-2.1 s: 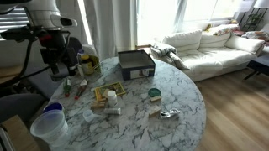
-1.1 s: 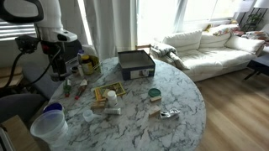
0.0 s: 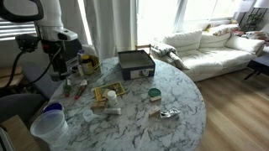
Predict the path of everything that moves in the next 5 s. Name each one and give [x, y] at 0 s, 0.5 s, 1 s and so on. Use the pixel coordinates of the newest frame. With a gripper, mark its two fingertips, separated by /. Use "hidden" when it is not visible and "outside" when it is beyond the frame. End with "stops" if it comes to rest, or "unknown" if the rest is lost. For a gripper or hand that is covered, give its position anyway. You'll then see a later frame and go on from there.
gripper: [64, 79]/[57, 72] [67, 80]/[66, 72] [62, 92]/[69, 82] [61, 93]/[70, 84] [64, 97]/[76, 88] [67, 98]/[81, 91] [68, 95]/[83, 91] [74, 96]/[84, 94] [78, 97]/[83, 96] [82, 96]/[87, 95] [87, 93]/[92, 92]

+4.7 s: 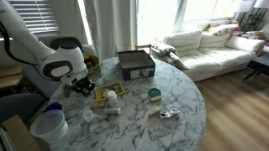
brown sauce bottle with red cap: [85, 87] [87, 86] [88, 84] [88, 83] [87, 83] [87, 83] [87, 83] [88, 85] [90, 90] [92, 94] [93, 96]
gripper: [85, 95]/[89, 94] [87, 92]/[91, 90] [88, 87]/[93, 85] [87, 84]/[91, 82] [89, 81]/[93, 79] [88, 80]/[92, 77] [87, 78]/[90, 76] [83, 79]/[91, 73] [83, 79]/[91, 73] [84, 77]/[93, 70] [97, 89]/[106, 83]

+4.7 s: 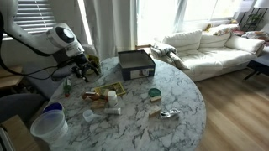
brown sauce bottle with red cap: [93, 96] [93, 96] [93, 96] [95, 92] [93, 89] [93, 86] [90, 84] [88, 84] [86, 84] stops
gripper: [89, 82]/[98, 75] [100, 94]/[110, 88] [101, 98]/[108, 93] [102, 97]/[106, 95] [99, 91]/[102, 89] [97, 81]/[100, 79] [91, 78]/[94, 76] [85, 76]/[88, 74] [81, 76]/[87, 72] [76, 74]/[87, 68] [76, 71]/[87, 65]

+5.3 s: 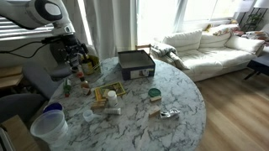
green sauce bottle with red cap: [67, 87] [67, 87] [67, 87] [67, 87] [67, 87] [67, 87] [67, 87] [67, 87] [68, 87] [72, 85] [73, 82]
gripper: [73, 66]/[86, 61] [53, 63]/[70, 60] [48, 76]/[65, 72] [49, 75]/[65, 71] [47, 85]/[64, 81] [51, 92]/[66, 89] [56, 95]/[68, 92] [59, 96]/[70, 93] [65, 96]/[69, 94] [72, 93]/[76, 91] [74, 83]/[78, 81]

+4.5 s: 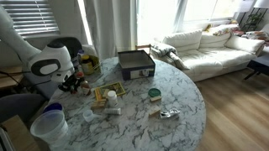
green sauce bottle with red cap: [71, 85] [73, 82] [75, 79] [75, 79] [77, 78] [77, 79] [77, 80] [76, 82] stops
gripper: [71, 93]/[76, 91] [74, 84]/[78, 82] [75, 77]/[79, 75] [75, 76]/[79, 73] [76, 73]/[79, 71] [75, 73]/[78, 71] [74, 74]/[78, 71] [72, 76]/[77, 73] [69, 73]/[80, 67] [79, 63]/[89, 56] [80, 63]/[90, 57]

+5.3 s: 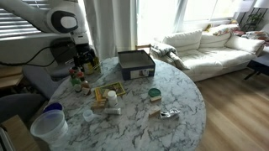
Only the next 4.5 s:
gripper: [84, 71]/[93, 65] [90, 83]/[97, 76] [91, 92]/[97, 83] [95, 96]/[99, 86] [99, 96]/[103, 85] [98, 94]/[101, 84] [101, 95]/[104, 85] [102, 98]/[104, 88] [104, 98]/[106, 89] [107, 95]/[108, 90]

